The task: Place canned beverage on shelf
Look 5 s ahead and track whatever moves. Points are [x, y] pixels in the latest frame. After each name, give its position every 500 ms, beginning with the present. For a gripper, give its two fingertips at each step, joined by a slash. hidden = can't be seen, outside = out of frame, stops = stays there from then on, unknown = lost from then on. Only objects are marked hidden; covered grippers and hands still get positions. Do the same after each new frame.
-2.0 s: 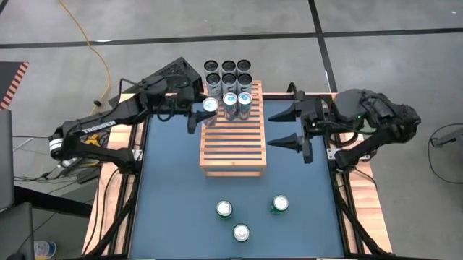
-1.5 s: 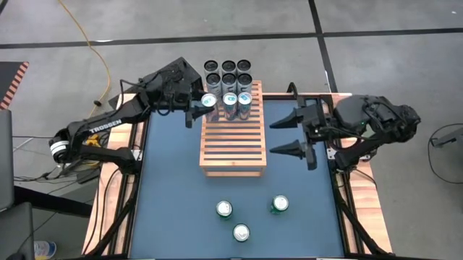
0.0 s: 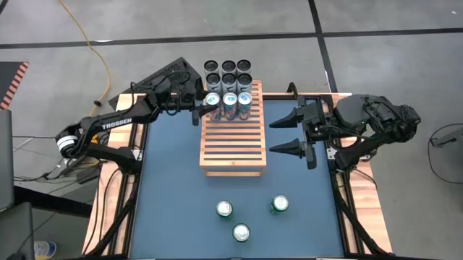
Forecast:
robot's left gripper: [217, 95]/[218, 105] [216, 95]/[218, 105] [215, 95]/[218, 107] [211, 95]/[214, 107] [200, 96]/[203, 108] [200, 98]/[204, 110] [203, 101]/[206, 107] [205, 103]/[207, 108] [205, 104]/[207, 109] [201, 108]/[203, 113] [180, 114]/[179, 120]
robot's right gripper: [271, 146]/[269, 128] [269, 147]/[268, 128] [268, 148]/[267, 129] [269, 148]/[267, 130] [269, 149]/[268, 130] [265, 151]/[264, 133] [263, 154]/[262, 135] [263, 153]/[262, 135] [264, 154]/[265, 137] [266, 156]/[268, 140] [291, 186]/[294, 170]

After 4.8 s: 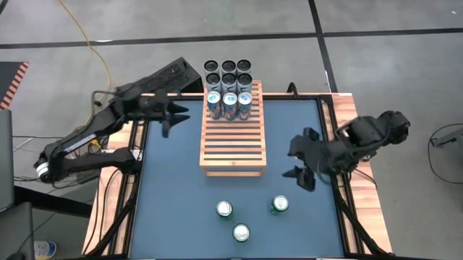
green soda can: [279, 204] hidden hidden hidden hidden hidden hidden [272, 200] [256, 164] [251, 149] [247, 134]
robot's left gripper: [190, 110]/[191, 116] [173, 121]/[171, 126] [181, 123]/[179, 131] [190, 128]/[188, 136] stops
robot's right gripper: [284, 172]/[287, 156] [288, 203]/[289, 185] [282, 211]/[279, 188] [289, 209]/[281, 190] [286, 211]/[275, 194] [283, 210]/[275, 197] [279, 205]/[276, 198] [277, 203]/[275, 195] [263, 150]/[265, 142] [264, 115]/[269, 109] [253, 124]/[258, 118]

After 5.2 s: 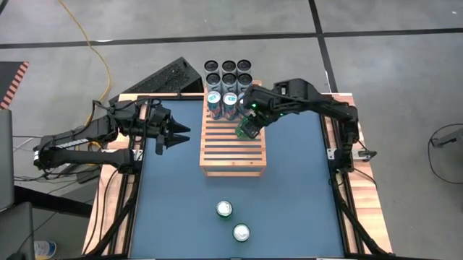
robot's right gripper: [250, 122]/[256, 117] [252, 116]/[258, 110] [252, 120]/[257, 114] [251, 121]/[257, 116] [249, 124]/[256, 116] [249, 125]/[257, 115] [250, 121]/[259, 111] [268, 117]/[273, 111] [266, 136]/[266, 136] [260, 130]/[260, 130] [258, 132]/[258, 132]

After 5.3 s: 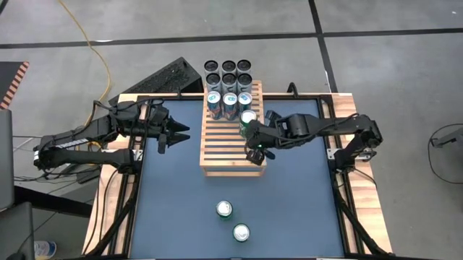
green soda can: [241, 233] [241, 233] [241, 233] [241, 233] [241, 233] [241, 233] hidden hidden [252, 238] stops
robot's left gripper: [190, 129]/[190, 136] [190, 129]/[190, 136] [190, 129]/[190, 136] [190, 136]/[189, 144] [190, 146]/[188, 153] [186, 163]/[181, 171] stops
robot's right gripper: [251, 136]/[251, 136] [251, 129]/[251, 129] [251, 128]/[251, 128] [268, 189]/[267, 187] [262, 234]/[257, 213] [236, 245]/[236, 224] [238, 241]/[243, 223] [237, 229]/[242, 219] [239, 224]/[239, 223] [257, 232]/[258, 229] [254, 241]/[264, 224]

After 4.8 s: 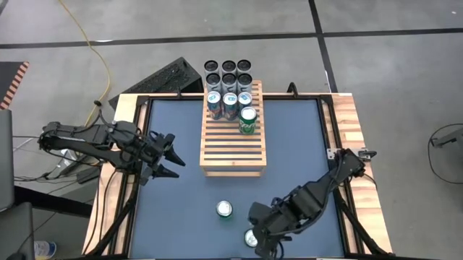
robot's left gripper: [185, 166]/[180, 176] [186, 162]/[182, 172] [186, 162]/[182, 172] [187, 160]/[183, 170] stops
robot's right gripper: [259, 243]/[264, 229] [251, 244]/[262, 227] [248, 242]/[257, 225] [249, 239]/[257, 223] [249, 239]/[257, 222] [249, 243]/[257, 226] [249, 244]/[257, 228] [250, 239]/[258, 223] [249, 234]/[256, 222] [250, 234]/[255, 224] [252, 225]/[257, 214]

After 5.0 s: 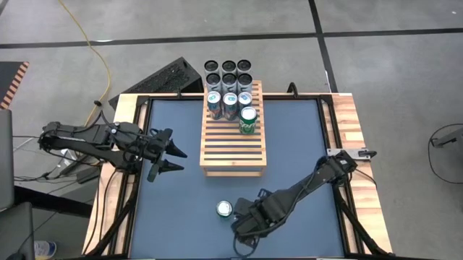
green soda can: hidden hidden [239, 161] [238, 149] [238, 146] [238, 146] [238, 146] [238, 146] [239, 145] stops
robot's left gripper: [187, 158]/[184, 168] [187, 158]/[184, 168] [187, 158]/[184, 168] [188, 152]/[187, 162] [188, 152]/[187, 162] [209, 152]/[208, 165] [223, 134]/[224, 151] [233, 138]/[234, 154] stops
robot's right gripper: [252, 225]/[257, 214] [249, 191]/[254, 181] [244, 159]/[249, 150] [244, 150]/[248, 140] [241, 151]/[246, 135] [251, 146]/[258, 130] [272, 144]/[278, 127] [274, 145]/[279, 126] [270, 140]/[276, 122] [269, 137]/[276, 120] [268, 144]/[275, 131]

